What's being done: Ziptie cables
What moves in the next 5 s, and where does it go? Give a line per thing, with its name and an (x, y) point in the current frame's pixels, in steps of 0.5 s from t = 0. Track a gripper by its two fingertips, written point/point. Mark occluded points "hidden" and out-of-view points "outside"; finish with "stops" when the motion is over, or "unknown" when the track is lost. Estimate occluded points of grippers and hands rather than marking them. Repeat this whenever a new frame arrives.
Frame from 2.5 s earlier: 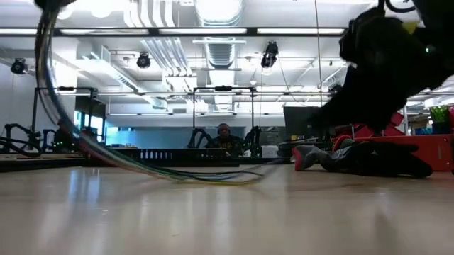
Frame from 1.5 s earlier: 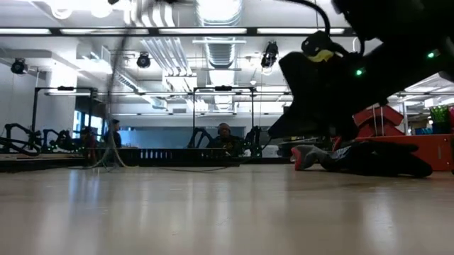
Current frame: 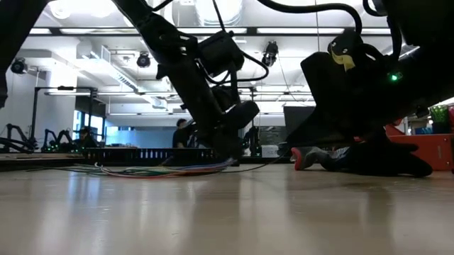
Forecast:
left gripper: (228, 161)/(236, 159) (187, 164)/(214, 163) (145, 167)/(192, 166) (104, 170)/(170, 169) (122, 167)/(187, 165) (113, 163)/(181, 164) (103, 166)/(167, 169) (123, 165)/(187, 165) (132, 163)/(200, 162) (132, 163)/(204, 162) (132, 162)/(206, 161)

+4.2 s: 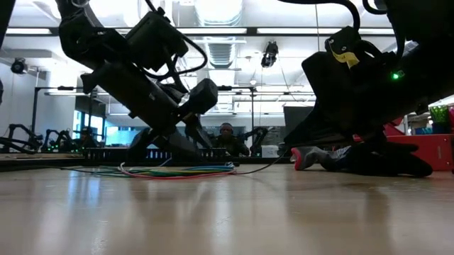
black zip tie: (236, 171) (236, 171) (236, 171) (235, 170) (229, 157) (218, 142) (210, 135) (205, 135) (199, 147) (204, 158) (209, 154)
left gripper: (132, 163)/(201, 162) (132, 162)/(205, 161) (132, 162)/(206, 160) (163, 155)/(204, 156) (194, 141)/(206, 142) (201, 131)/(205, 129) (192, 128)/(196, 126) (192, 128)/(196, 126) (192, 126)/(196, 124) (196, 128)/(201, 126) (200, 129)/(205, 128)
right gripper: (284, 141)/(286, 145) (284, 141)/(286, 145) (284, 141)/(286, 145) (282, 136)/(284, 139) (267, 126)/(269, 130) (245, 119)/(247, 123) (230, 116)/(232, 119) (222, 113)/(224, 117) (220, 135)/(223, 139) (231, 152)/(233, 155) (233, 150)/(236, 153)

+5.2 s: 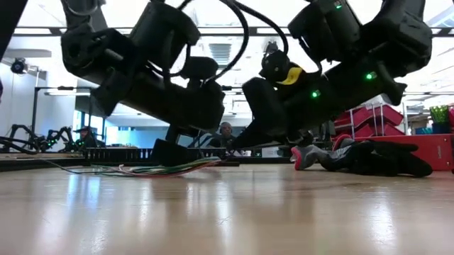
black zip tie: (209, 149) (209, 147) (209, 145) (209, 143) (210, 144) (212, 145) (214, 146) stops
left gripper: (201, 129)/(206, 127) (202, 128)/(207, 126) (203, 126)/(208, 125) (204, 125)/(209, 124) (209, 125)/(213, 124) (216, 125)/(220, 124) (222, 125)/(226, 124) (225, 125)/(229, 123) stops

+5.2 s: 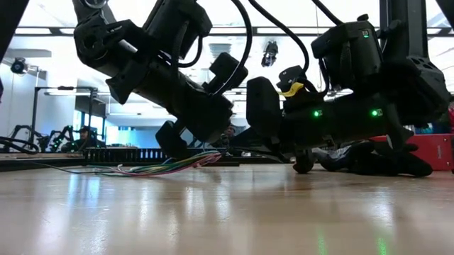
left gripper: (224, 127)/(230, 125) (219, 129)/(228, 125) (220, 126)/(229, 122) (226, 118)/(232, 116) (228, 117)/(231, 115) (228, 116)/(231, 115) (227, 116)/(230, 115) (225, 117)/(229, 115) (224, 119)/(228, 117) (223, 120)/(227, 118) (222, 116)/(226, 114)

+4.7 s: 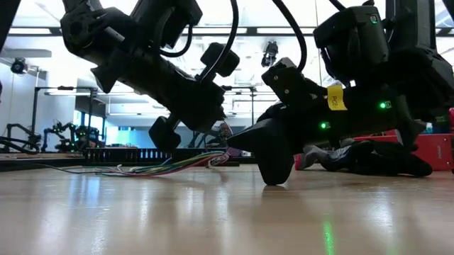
left gripper: (222, 119)/(226, 117) (221, 115)/(226, 113) (224, 117)/(228, 115) (222, 119)/(226, 117) (222, 119)/(226, 117) (222, 120)/(226, 118) (222, 119)/(226, 117) (221, 119)/(225, 117) (219, 120)/(225, 118) (216, 119)/(228, 118) (207, 121)/(220, 122)

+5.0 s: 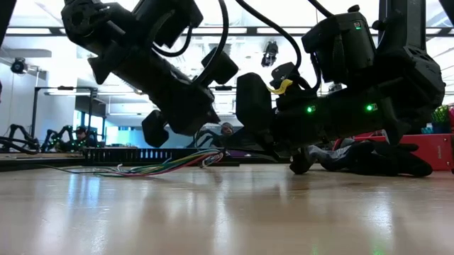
black zip tie: (209, 137) (209, 137) (214, 134) (215, 130) (215, 128) (214, 127) stops
left gripper: (207, 121)/(220, 122) (209, 119)/(219, 120) (218, 115)/(224, 114) (222, 113)/(226, 110) (221, 111)/(226, 108) stops
right gripper: (222, 142)/(226, 145) (222, 142)/(226, 145) (225, 143)/(228, 147) (221, 140)/(224, 144) (220, 137)/(223, 140) (223, 135)/(226, 138) (222, 131)/(225, 135) stops

